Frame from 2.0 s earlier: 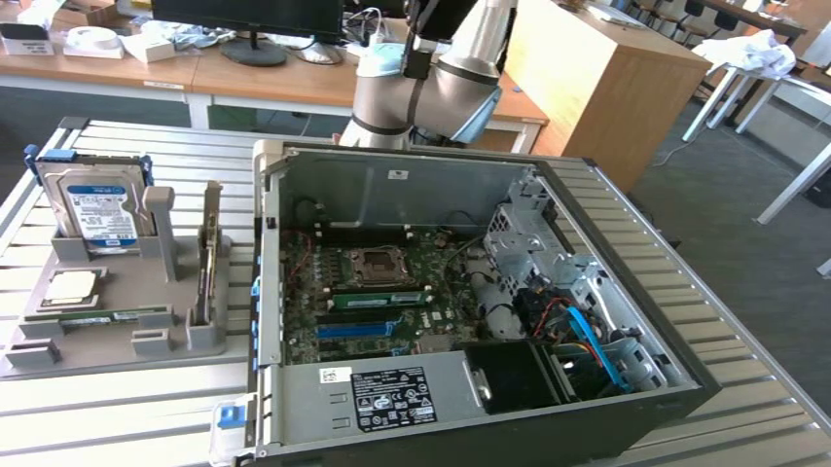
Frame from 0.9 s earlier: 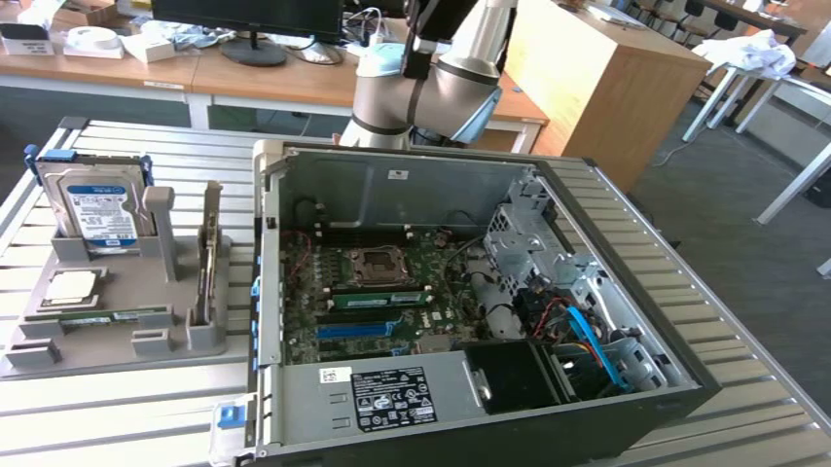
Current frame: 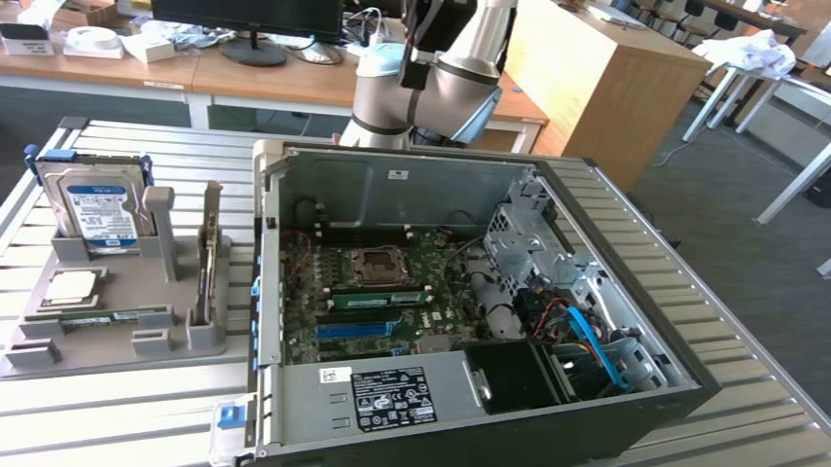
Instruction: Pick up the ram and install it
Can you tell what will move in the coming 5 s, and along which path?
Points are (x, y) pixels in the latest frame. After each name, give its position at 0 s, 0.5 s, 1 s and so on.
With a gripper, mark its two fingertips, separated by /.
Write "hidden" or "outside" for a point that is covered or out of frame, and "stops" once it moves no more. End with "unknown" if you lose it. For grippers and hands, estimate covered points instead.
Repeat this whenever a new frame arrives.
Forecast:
gripper: (410, 85)/(410, 85) (408, 94)/(408, 94) (406, 103)/(406, 103) (404, 112)/(404, 112) (402, 121)/(402, 121) (401, 129)/(401, 130) (399, 138)/(399, 138) (397, 146)/(397, 146) (395, 154)/(395, 154) (393, 161)/(393, 161) (392, 169)/(392, 169)

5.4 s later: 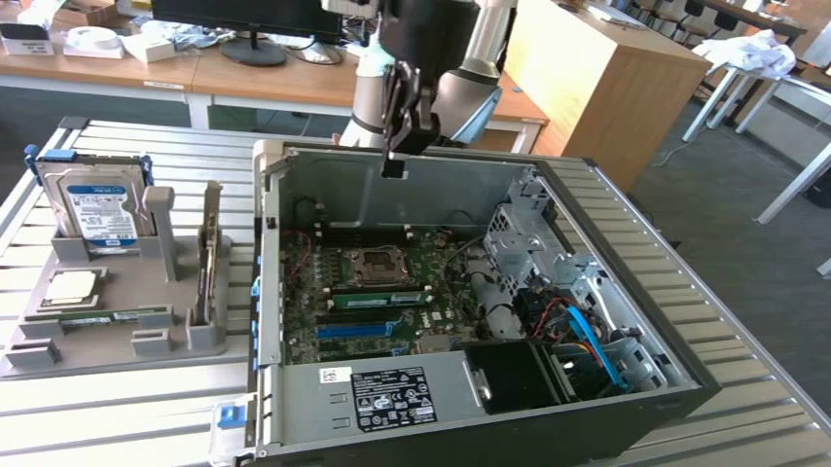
gripper: (390, 175)/(390, 175) (388, 182)/(388, 182) (387, 189)/(387, 189) (385, 196)/(385, 196) (384, 202)/(384, 202) (383, 203)/(384, 203) (389, 203)/(389, 204) (402, 204)/(402, 204) (413, 204)/(413, 204) stops

